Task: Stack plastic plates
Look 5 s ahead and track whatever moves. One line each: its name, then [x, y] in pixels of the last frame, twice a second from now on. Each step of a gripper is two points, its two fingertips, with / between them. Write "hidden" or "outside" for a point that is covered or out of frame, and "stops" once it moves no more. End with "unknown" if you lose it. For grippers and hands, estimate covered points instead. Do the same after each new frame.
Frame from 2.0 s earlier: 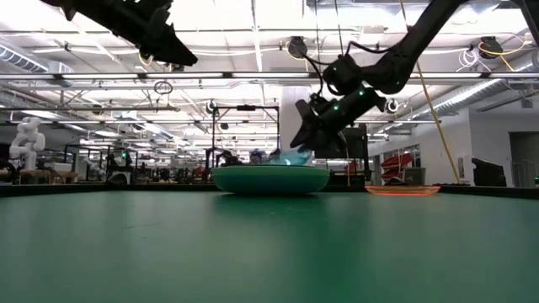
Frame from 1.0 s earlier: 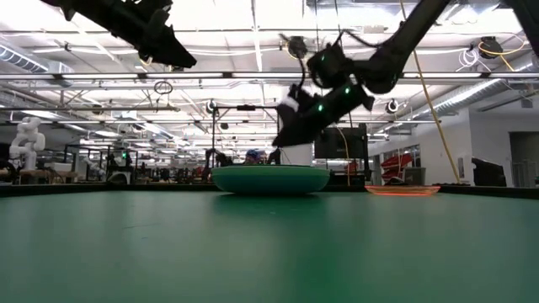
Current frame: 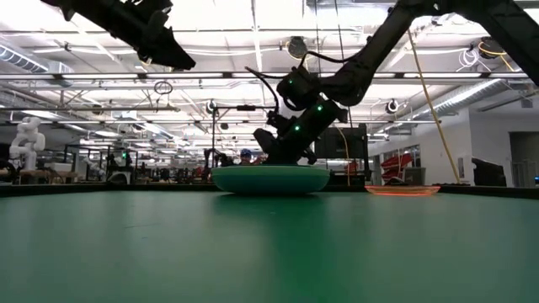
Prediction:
translucent orange plastic plate: [403, 190] [403, 190] [403, 190] [403, 190] [403, 190] [404, 190] [399, 189] [352, 160] [304, 131] hidden hidden
robot's right gripper: [265, 173]/[265, 173] [258, 173]/[258, 173] [269, 154]/[269, 154] [343, 158]/[345, 158] [376, 187]/[385, 186] [377, 193]/[383, 192] [377, 192]/[377, 192] [352, 151]/[352, 151] [308, 125]/[308, 125] [271, 130]/[271, 130] [273, 151]/[273, 151]

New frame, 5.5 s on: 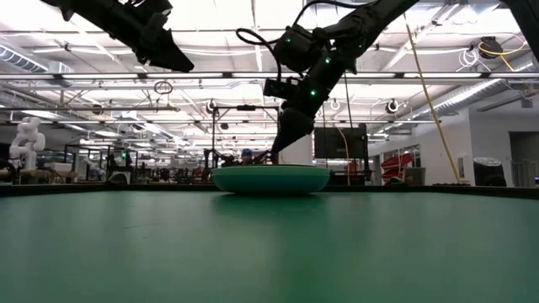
robot's left gripper: [190, 70]/[194, 67] [190, 70]/[194, 67] [189, 73]/[192, 71] [188, 79]/[191, 75] [174, 81]/[175, 73] [154, 74]/[152, 64] [148, 79]/[145, 70] [139, 75]/[135, 66] [126, 37]/[120, 24] [138, 58]/[133, 46] [141, 90]/[137, 78]
robot's right gripper: [274, 151]/[274, 148] [274, 138]/[278, 135] [298, 118]/[301, 117] [336, 95]/[336, 96] [382, 92]/[381, 95] [403, 102]/[400, 104] [406, 104]/[405, 104] [408, 100]/[406, 100] [407, 99]/[406, 100] [407, 105]/[405, 105] [406, 106]/[404, 107]

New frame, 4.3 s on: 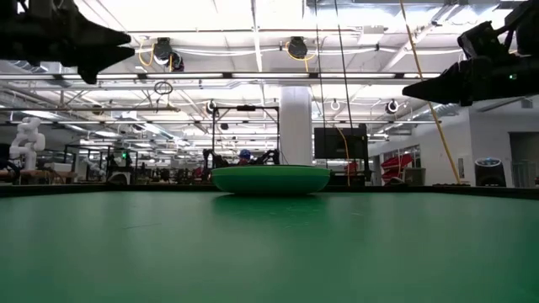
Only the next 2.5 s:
robot's left gripper: [135, 51]/[130, 38] [141, 84]/[136, 73] [141, 90]/[137, 79] stops

